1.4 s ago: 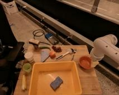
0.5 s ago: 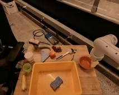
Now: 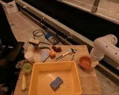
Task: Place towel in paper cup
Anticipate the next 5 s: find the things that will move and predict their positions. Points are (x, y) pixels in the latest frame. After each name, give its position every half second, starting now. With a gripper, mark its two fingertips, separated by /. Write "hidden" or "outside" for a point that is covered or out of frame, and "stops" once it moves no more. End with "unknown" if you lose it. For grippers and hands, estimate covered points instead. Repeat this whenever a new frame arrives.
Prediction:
robot's right gripper: (92, 67)/(90, 56) (92, 67)/(90, 56) (90, 66)/(86, 55) (79, 62)/(73, 52) (76, 62)/(70, 52) (75, 60)/(69, 51) (66, 52)/(60, 44) (56, 50)/(49, 43) (54, 50)/(47, 43) (53, 52)/(46, 45) (49, 56)/(42, 49)

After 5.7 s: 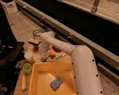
gray folded towel: (45, 56) (45, 56) (45, 56) (45, 56) (46, 56) (44, 54) (42, 50) (34, 49) (28, 50) (28, 53) (28, 54)
orange toy fruit: (52, 55) (52, 55) (52, 55) (53, 55) (55, 55) (55, 55) stops
robot's right gripper: (46, 59)/(39, 53) (46, 59)/(40, 53) (47, 61)/(41, 55) (46, 61)/(41, 57) (44, 59)/(43, 58) (44, 58)/(44, 58) (42, 52)/(41, 52) (34, 50)/(34, 50) (28, 53)/(26, 52) (31, 58)/(24, 53) (32, 60)/(22, 54)

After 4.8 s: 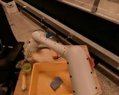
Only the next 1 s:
robot's right gripper: (32, 60)/(22, 53) (33, 60)/(22, 54) (39, 58)/(29, 52)

